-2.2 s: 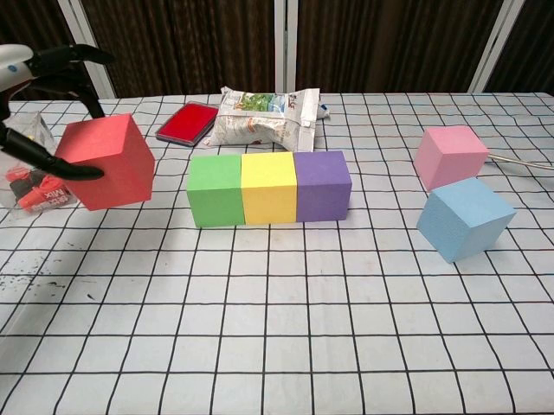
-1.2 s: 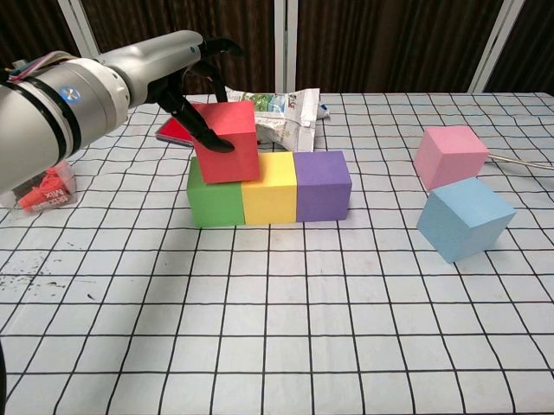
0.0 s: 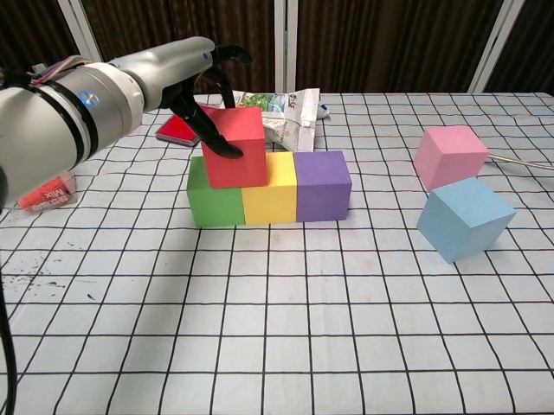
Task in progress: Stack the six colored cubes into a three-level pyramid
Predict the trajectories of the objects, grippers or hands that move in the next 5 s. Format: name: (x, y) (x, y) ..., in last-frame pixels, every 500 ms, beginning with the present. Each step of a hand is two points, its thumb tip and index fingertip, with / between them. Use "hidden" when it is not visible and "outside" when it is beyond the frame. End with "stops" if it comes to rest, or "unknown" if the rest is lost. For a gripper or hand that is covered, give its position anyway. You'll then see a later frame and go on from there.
left robot hand: (241, 154)/(231, 111) (242, 155)/(232, 113) (242, 154)/(236, 110) (232, 140)/(229, 93) (144, 115)/(145, 52) (37, 105)/(41, 24) outside outside outside outside outside
right robot hand: outside outside outside outside outside outside (481, 108)/(467, 23) (320, 125)/(300, 55) (253, 150)/(241, 86) (241, 161)/(239, 108) (237, 151)/(238, 101)

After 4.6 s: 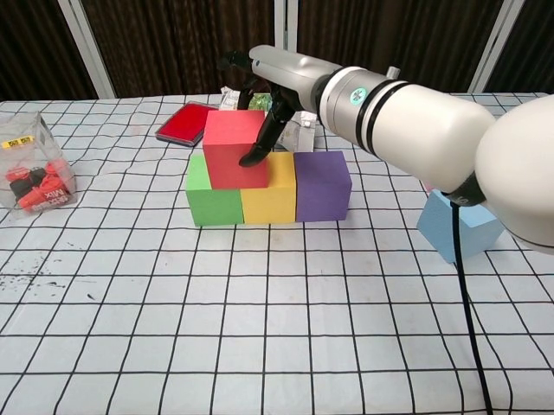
red cube: (235, 149) (230, 135) (228, 138) (230, 143) (231, 144) (231, 144) (230, 144) stops
right robot hand: (241, 163)/(241, 112) (236, 148)/(237, 98) (235, 150)/(229, 102) (237, 155)/(232, 106) (238, 156)/(235, 108) (237, 156)/(236, 108) (236, 156)/(235, 108) stops

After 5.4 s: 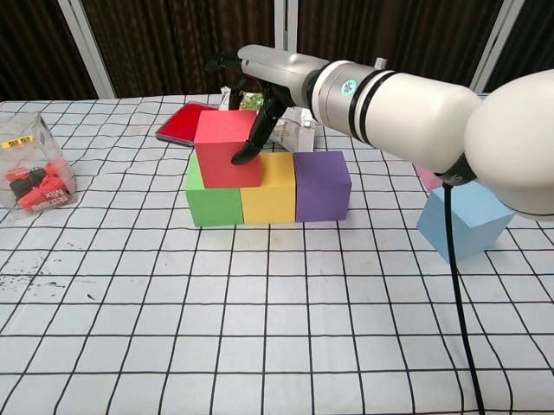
pink cube: (450, 158) (450, 158) (450, 158) (450, 158) (450, 158) (448, 153) (417, 120) (357, 95) (307, 118) (300, 131) (298, 139)
right robot hand: (234, 161)/(233, 112) (238, 169)/(222, 99) (304, 121)/(286, 40) (438, 143)/(413, 72) (468, 164)/(444, 102) (461, 164)/(447, 115) (425, 129)/(418, 83) (363, 103)/(358, 53) (307, 125)/(307, 80) (299, 137)/(298, 93) (297, 145)/(295, 101)

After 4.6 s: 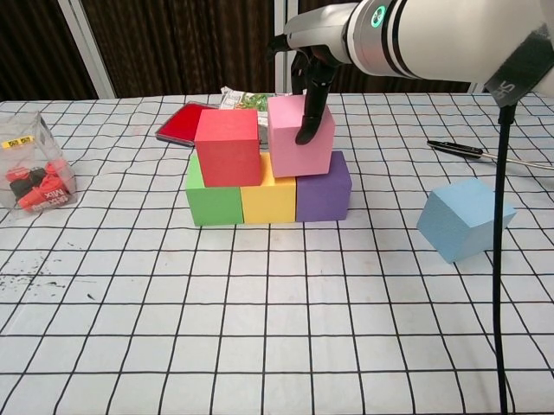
pink cube: (300, 135) (298, 141) (295, 144) (293, 144) (293, 144) (293, 144) (293, 144) (293, 144) (292, 143) (293, 139) (298, 138)
right robot hand: (299, 141)/(298, 97) (296, 147)/(295, 103) (293, 149)/(290, 105) (296, 136)/(287, 86) (315, 121)/(298, 50) (337, 135)/(317, 56) (335, 154)/(313, 92) (322, 152)/(300, 104) (311, 149)/(297, 104) (308, 142)/(301, 100) (313, 143)/(307, 99)

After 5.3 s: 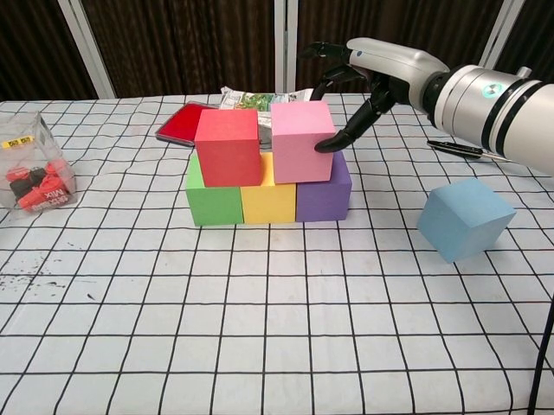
pink cube: (302, 142) (302, 143) (299, 143) (294, 144) (292, 144) stops
right robot hand: (317, 148)/(313, 103) (315, 150)/(313, 105) (312, 150)/(311, 105) (307, 151)/(306, 106) (305, 152)/(304, 107) (305, 152)/(304, 107) (303, 153)/(303, 108) (302, 155)/(299, 108) (307, 149)/(298, 92) (331, 126)/(322, 57) (356, 113)/(352, 44)

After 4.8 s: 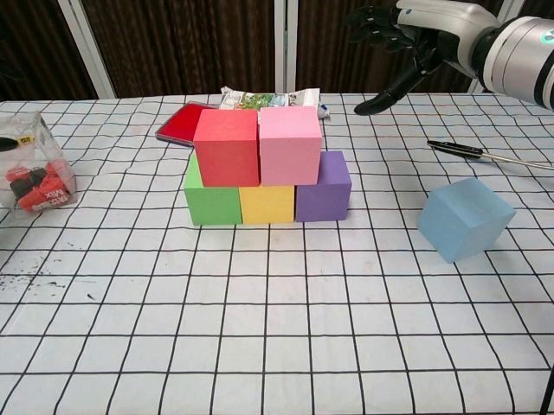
left robot hand: (16, 144)/(22, 78) (83, 142)/(71, 81) (125, 145)/(103, 86) (140, 151)/(114, 91) (163, 154)/(134, 92) (177, 156)/(146, 92) (183, 157)/(153, 92) (189, 162)/(161, 98) (194, 162)/(166, 98) (198, 162)/(170, 97) (199, 161)/(171, 98)
right robot hand: (357, 111)/(351, 41) (355, 116)/(353, 50) (345, 118)/(345, 54) (345, 125)/(345, 65) (382, 99)/(386, 38) (393, 106)/(396, 49) (396, 112)/(397, 54) (398, 115)/(400, 59) (400, 117)/(401, 61) (402, 117)/(404, 62) (405, 117)/(406, 62)

